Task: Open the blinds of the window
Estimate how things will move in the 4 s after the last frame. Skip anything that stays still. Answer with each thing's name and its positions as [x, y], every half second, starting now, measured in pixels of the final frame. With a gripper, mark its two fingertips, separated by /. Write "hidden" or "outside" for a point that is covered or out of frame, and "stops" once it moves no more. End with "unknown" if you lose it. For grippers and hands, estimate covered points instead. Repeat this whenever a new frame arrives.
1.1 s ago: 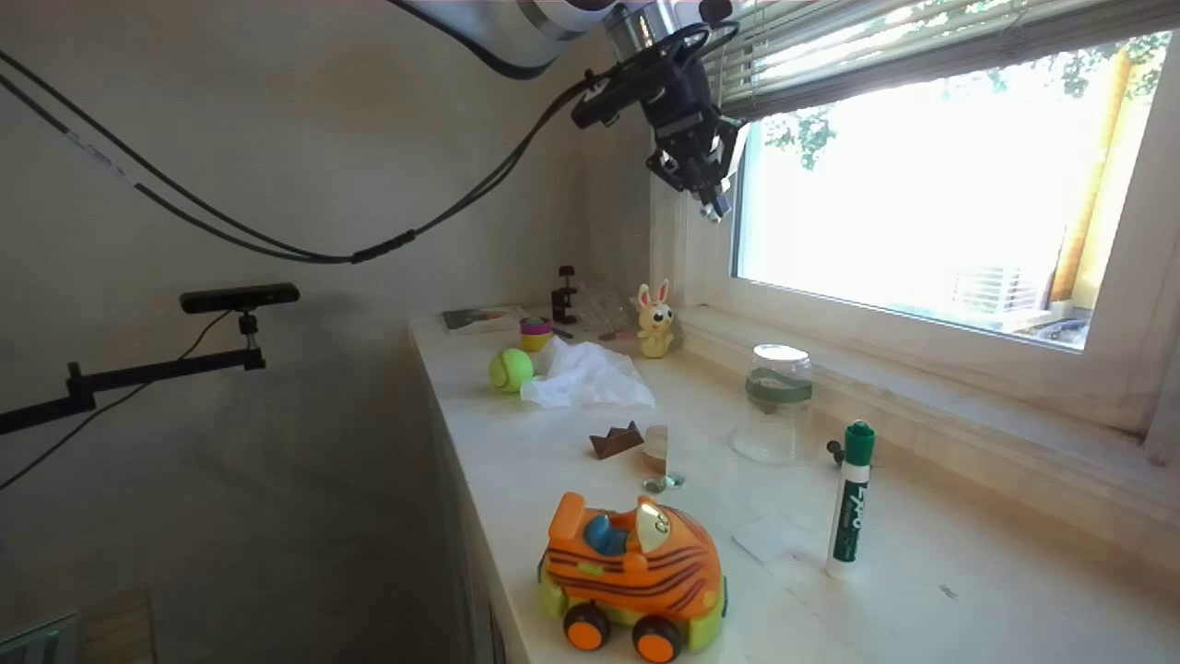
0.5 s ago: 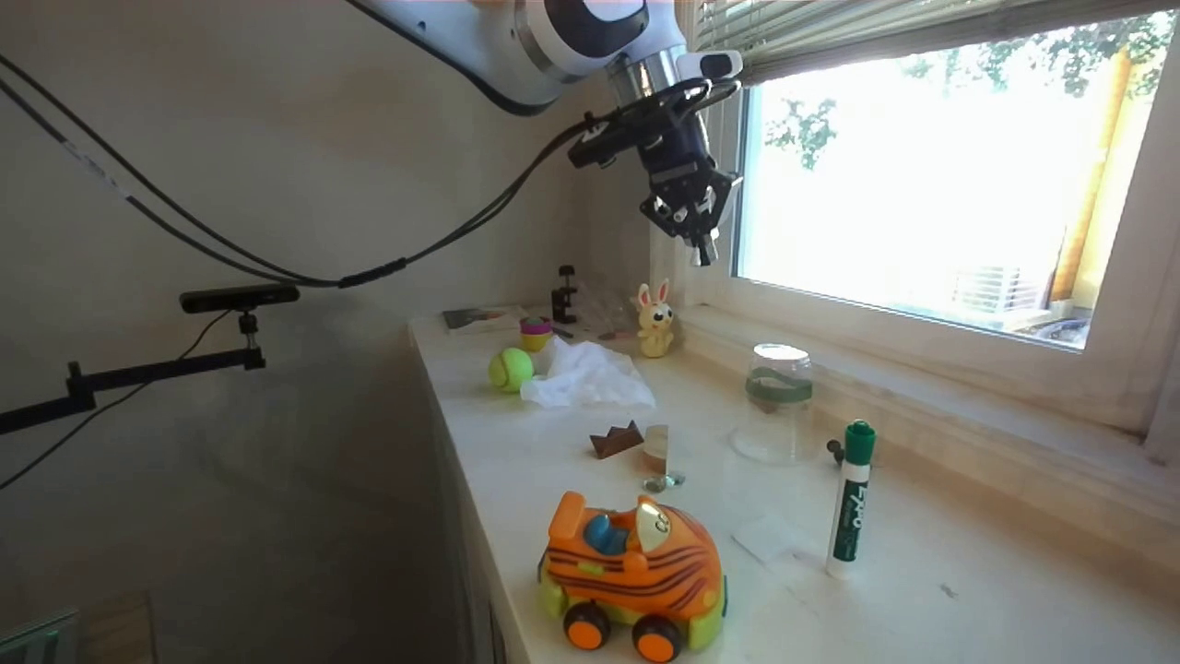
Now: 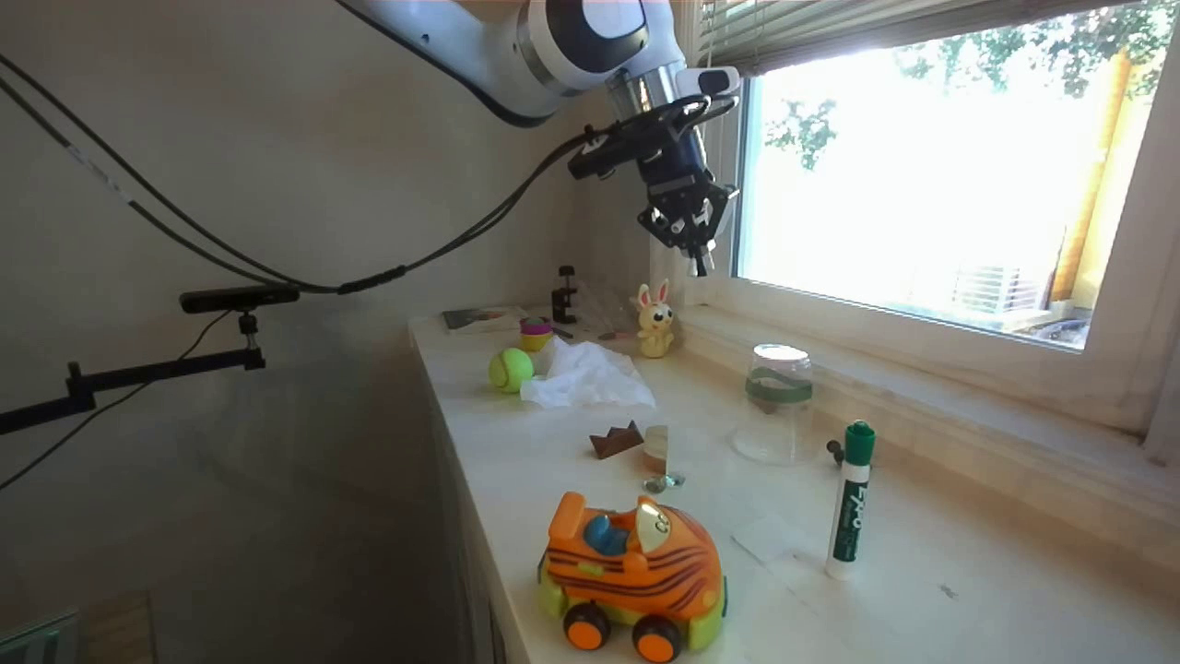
gripper: [704, 273]/[703, 273] [714, 288]/[694, 291] [729, 285]/[678, 294] [708, 172]/[651, 192] [644, 120]/[596, 142] [643, 137]/[597, 162] [545, 145]/[516, 171] [565, 151]/[533, 162] [564, 165]/[530, 170]

